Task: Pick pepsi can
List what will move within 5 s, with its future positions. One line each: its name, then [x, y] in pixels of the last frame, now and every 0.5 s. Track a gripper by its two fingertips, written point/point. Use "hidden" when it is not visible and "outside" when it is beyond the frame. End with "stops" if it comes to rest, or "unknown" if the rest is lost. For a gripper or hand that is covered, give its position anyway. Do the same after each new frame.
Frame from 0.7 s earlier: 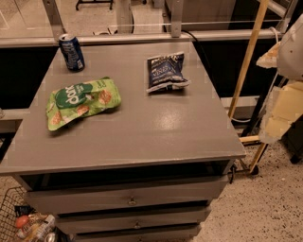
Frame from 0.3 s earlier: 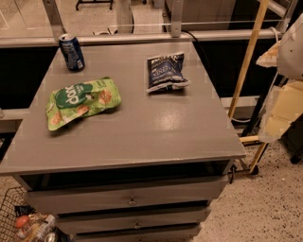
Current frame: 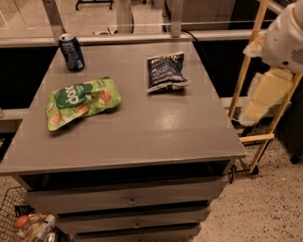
robot gripper: [244, 123]/[245, 52] [194, 97]/[207, 39] [176, 87]/[193, 34] [166, 82]/[185, 34] [139, 72]/[161, 35] [108, 71]/[131, 37] [94, 72]/[117, 40] [89, 72]/[110, 41] [82, 70]/[104, 41] [68, 68]/[85, 41] [60, 66]/[76, 42]

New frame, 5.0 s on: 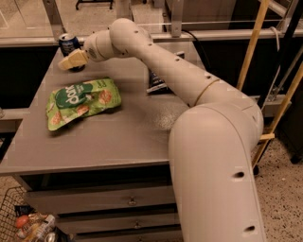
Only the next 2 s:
blue pepsi can: [72, 52] [72, 52] [72, 52] [71, 50] [68, 46]
robot gripper: [60, 66]/[76, 42] [62, 62]/[74, 44] [63, 59]/[72, 46] [63, 55]/[70, 46] [61, 52]/[68, 42]

